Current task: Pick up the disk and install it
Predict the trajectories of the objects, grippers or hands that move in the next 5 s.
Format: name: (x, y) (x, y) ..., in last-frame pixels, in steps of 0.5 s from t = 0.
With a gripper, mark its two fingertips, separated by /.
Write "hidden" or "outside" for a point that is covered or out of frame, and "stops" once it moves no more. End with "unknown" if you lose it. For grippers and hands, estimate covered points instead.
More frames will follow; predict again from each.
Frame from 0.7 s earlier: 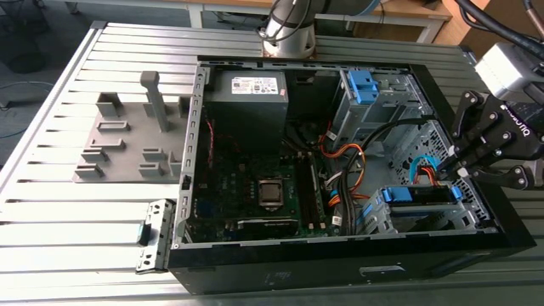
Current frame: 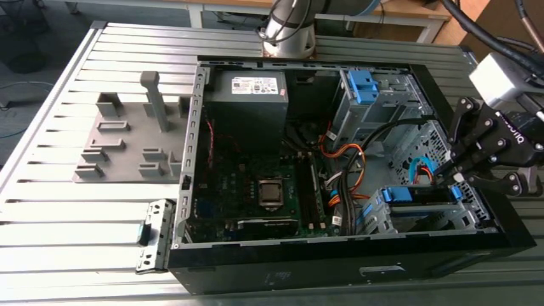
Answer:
gripper: (439, 176)/(441, 180) (436, 178)/(438, 182) (433, 179)/(435, 183) (431, 179)/(433, 184) (429, 180)/(431, 184) stops

